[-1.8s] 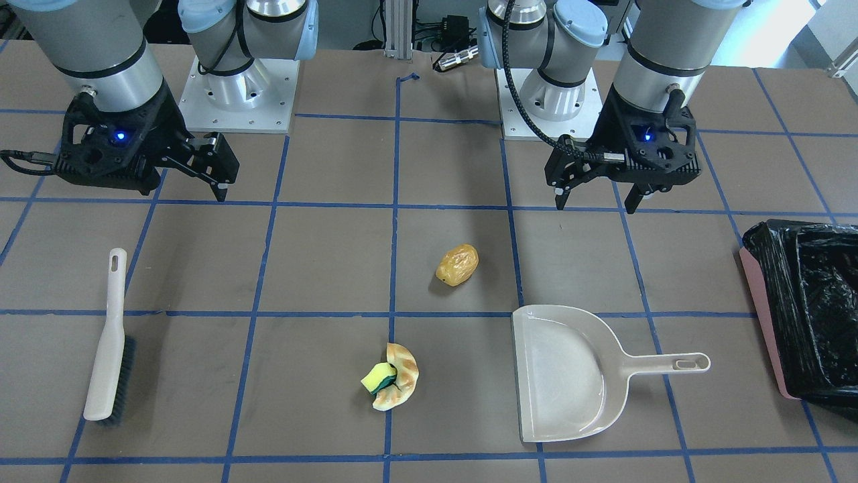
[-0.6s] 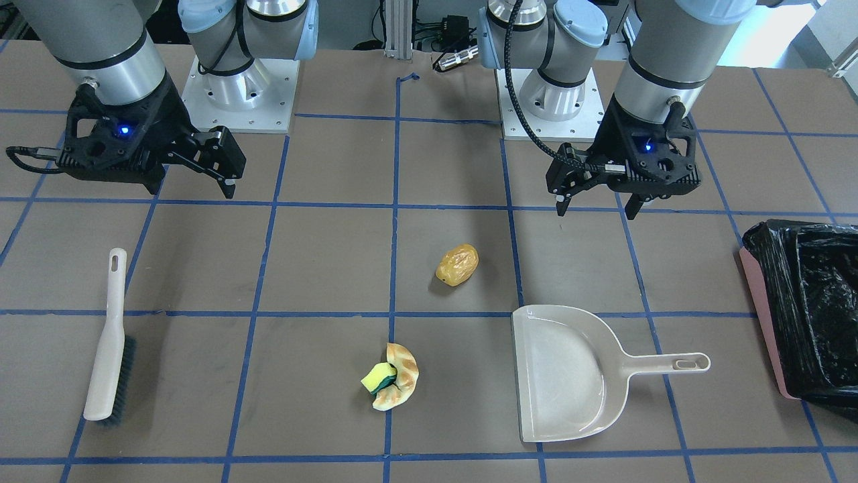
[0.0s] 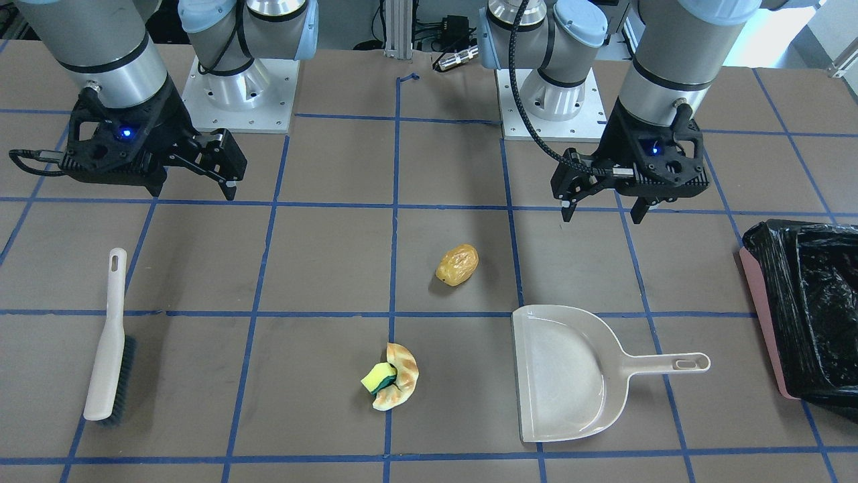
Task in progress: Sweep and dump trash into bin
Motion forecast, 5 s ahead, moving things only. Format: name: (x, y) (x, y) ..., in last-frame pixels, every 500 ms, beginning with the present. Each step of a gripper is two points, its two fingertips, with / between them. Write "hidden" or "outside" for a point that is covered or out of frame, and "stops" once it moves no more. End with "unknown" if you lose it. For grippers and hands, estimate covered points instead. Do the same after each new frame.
robot's left gripper: (629, 221)/(566, 219) (680, 219)/(615, 227) (708, 223)/(645, 240) (742, 230)/(695, 262) (733, 260)/(719, 310) (709, 289)/(717, 344) (704, 323)/(730, 379) (698, 343)/(723, 400) (680, 326)/(693, 377) (684, 335)/(696, 386) (679, 338)/(691, 388)
robot's right gripper: (232, 196)/(164, 192) (232, 196)/(165, 192) (231, 196)/(164, 193) (207, 205)/(138, 206) (161, 231)/(96, 230) (127, 259)/(64, 260) (127, 274)/(69, 278) (138, 279)/(82, 283) (145, 278)/(91, 282) (147, 276)/(97, 279) (144, 282)/(96, 285)

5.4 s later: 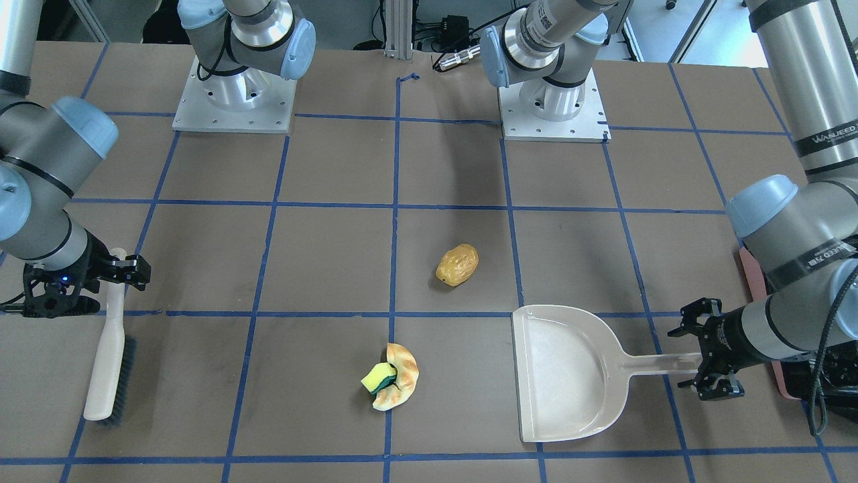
white hand brush: (109, 343) (109, 343) (109, 343) (132, 348) (162, 354) (193, 361) (231, 367) (268, 363) (303, 353) (336, 345) (358, 345)
white dustpan: (587, 372) (587, 372) (585, 364) (568, 375) (547, 391) (526, 407) (508, 407) (494, 398) (482, 388) (471, 380) (458, 379)
robot's left gripper: (671, 337)/(680, 384) (666, 342)/(671, 376) (665, 350)/(668, 369) (656, 359)/(659, 378) (651, 368)/(654, 388) (624, 388)/(629, 410) (593, 386)/(597, 407) (579, 370)/(582, 390) (562, 360)/(564, 380) (553, 357)/(556, 377) (542, 358)/(545, 378)
robot's right gripper: (144, 285)/(98, 287) (140, 286)/(106, 288) (131, 288)/(114, 289) (123, 290)/(108, 291) (138, 305)/(122, 304) (204, 307)/(188, 306) (251, 307)/(236, 307) (287, 298)/(272, 297) (313, 289)/(299, 288) (357, 285)/(343, 284) (399, 291)/(386, 289)

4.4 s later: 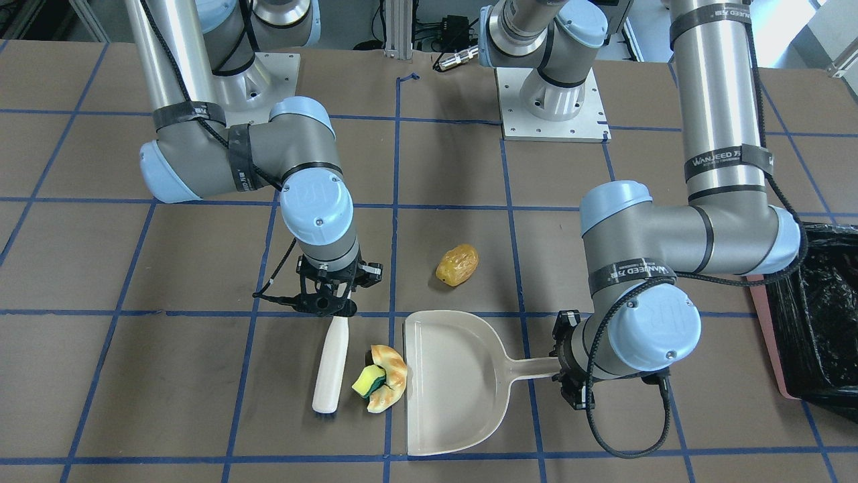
white hand brush: (334, 345) (356, 345) (378, 346) (369, 348) (329, 351) (318, 316) (313, 274) (329, 247) (355, 238) (371, 236) (372, 236)
white dustpan: (472, 380) (460, 379) (447, 378) (435, 374) (424, 369) (458, 348) (501, 325) (537, 290) (563, 271) (570, 273) (559, 273)
yellow-green sponge: (369, 381) (385, 382) (401, 382) (404, 381) (393, 378) (429, 358) (474, 336) (512, 302) (540, 282) (550, 284) (539, 283)
curved bread piece: (390, 378) (405, 377) (419, 376) (421, 374) (409, 370) (445, 350) (489, 328) (526, 294) (551, 275) (560, 277) (551, 275)
robot's left gripper: (554, 357)/(557, 377) (542, 358)/(546, 378) (536, 363)/(539, 383) (517, 360)/(517, 380) (507, 363)/(507, 382) (538, 363)/(540, 383) (592, 330)/(594, 351) (632, 285)/(634, 304) (650, 265)/(652, 283) (652, 256)/(656, 272) (639, 248)/(644, 264)
robot's right gripper: (353, 285)/(339, 284) (395, 291)/(382, 289) (414, 292)/(401, 290) (397, 288)/(383, 285) (355, 284)/(340, 281) (321, 237)/(305, 235) (320, 208)/(306, 206) (344, 185)/(330, 183) (375, 181)/(362, 179) (384, 185)/(371, 183) (387, 185)/(374, 183)

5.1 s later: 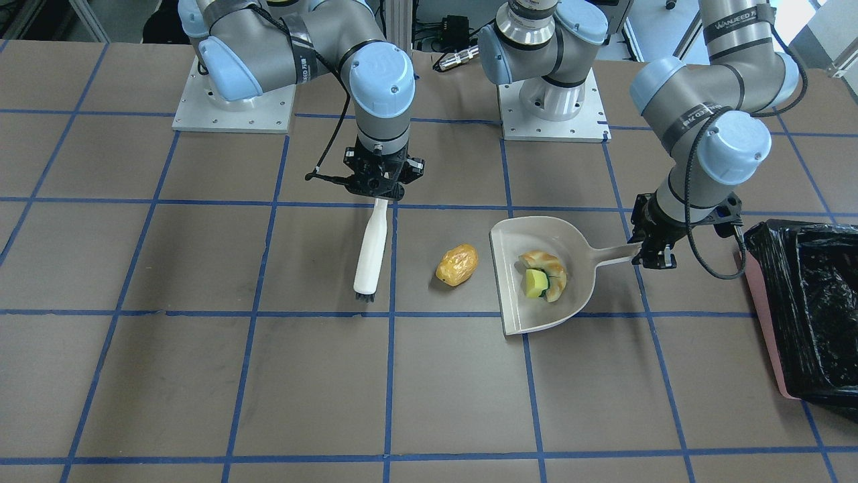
white hand brush: (373, 236) (400, 240) (423, 243) (436, 245) (450, 247) (398, 261) (333, 278) (205, 310) (97, 338) (94, 350) (91, 362)
white dustpan: (556, 272) (541, 271) (525, 271) (509, 276) (492, 281) (490, 285) (492, 289) (538, 301) (595, 310) (669, 305) (743, 301)
golden potato: (457, 264) (457, 264) (459, 271) (463, 290) (467, 309) (468, 317) (468, 321) (517, 337) (577, 349) (656, 344) (734, 338)
yellow-green sponge: (536, 283) (520, 282) (507, 284) (499, 292) (492, 299) (492, 305) (494, 311) (542, 322) (601, 330) (679, 324) (757, 319)
curved bread piece: (548, 275) (531, 274) (517, 276) (506, 282) (495, 289) (493, 294) (492, 299) (536, 308) (591, 314) (663, 306) (736, 299)
robot's left gripper: (632, 247)/(636, 262) (610, 247)/(614, 262) (598, 248)/(601, 263) (585, 251)/(589, 267) (570, 262)/(573, 278) (558, 274)/(559, 290) (568, 282)/(571, 299) (609, 291)/(614, 309) (675, 294)/(682, 313) (746, 288)/(754, 308) (826, 276)/(836, 296)
robot's right gripper: (391, 185)/(378, 182) (413, 189)/(400, 187) (446, 197)/(434, 196) (476, 202)/(464, 201) (471, 199)/(459, 197) (427, 191)/(413, 189) (355, 209)/(340, 208) (231, 251)/(214, 251) (131, 276)/(113, 275) (126, 316)/(110, 315) (119, 327)/(103, 326)

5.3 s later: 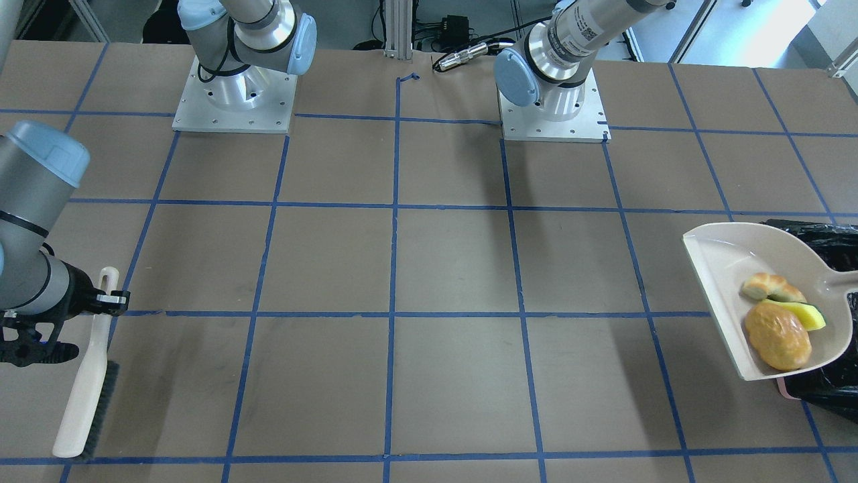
white hand brush: (90, 369) (96, 357) stops
white dustpan: (784, 298) (826, 298) hidden hidden hidden hidden hidden hidden hidden hidden hidden
golden potato: (778, 335) (829, 332) hidden hidden hidden hidden hidden (842, 339) hidden hidden hidden
yellow-green sponge: (800, 315) hidden hidden hidden hidden hidden hidden hidden hidden (822, 329) hidden
curved bread piece: (776, 295) (825, 291) hidden hidden hidden hidden hidden hidden hidden (806, 267) hidden
robot's right gripper: (117, 310)/(100, 309) (119, 296)/(104, 296) (122, 295)/(107, 295) (126, 293)/(111, 293) (124, 296)/(108, 296) (117, 304)/(101, 305) (118, 304)/(102, 305) (126, 301)/(111, 302) stops

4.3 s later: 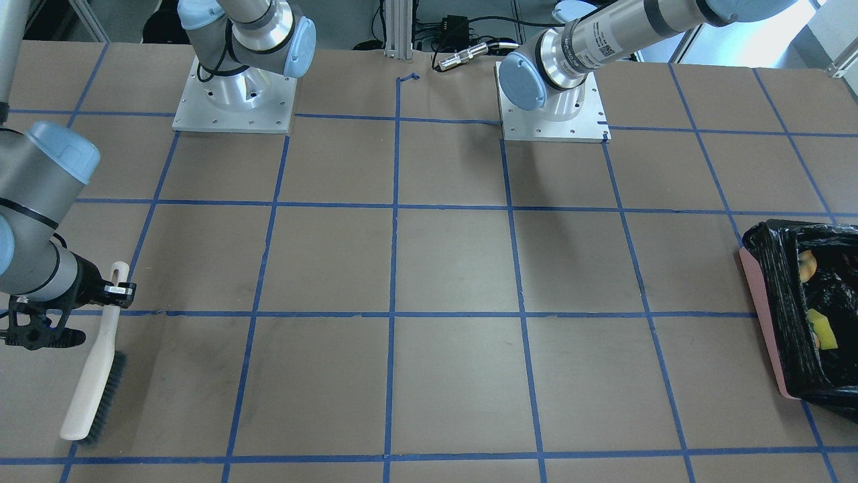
white dustpan: hidden hidden hidden (812, 305) (731, 345) (671, 376) (628, 399) (612, 393) (598, 383) (590, 377) (589, 378)
robot's left gripper: outside outside outside outside (827, 335)/(832, 356) (754, 366)/(760, 387) (715, 382)/(720, 402) (684, 378)/(688, 398) (672, 365)/(675, 384) stops
robot's right gripper: (126, 302)/(111, 301) (125, 302)/(110, 302) (125, 303)/(104, 302) (125, 305)/(86, 303) (111, 306)/(47, 302) (129, 283)/(59, 280) (135, 257)/(63, 255) (145, 254)/(74, 253) (178, 238)/(104, 240) (202, 215)/(130, 215) (226, 200)/(157, 203)

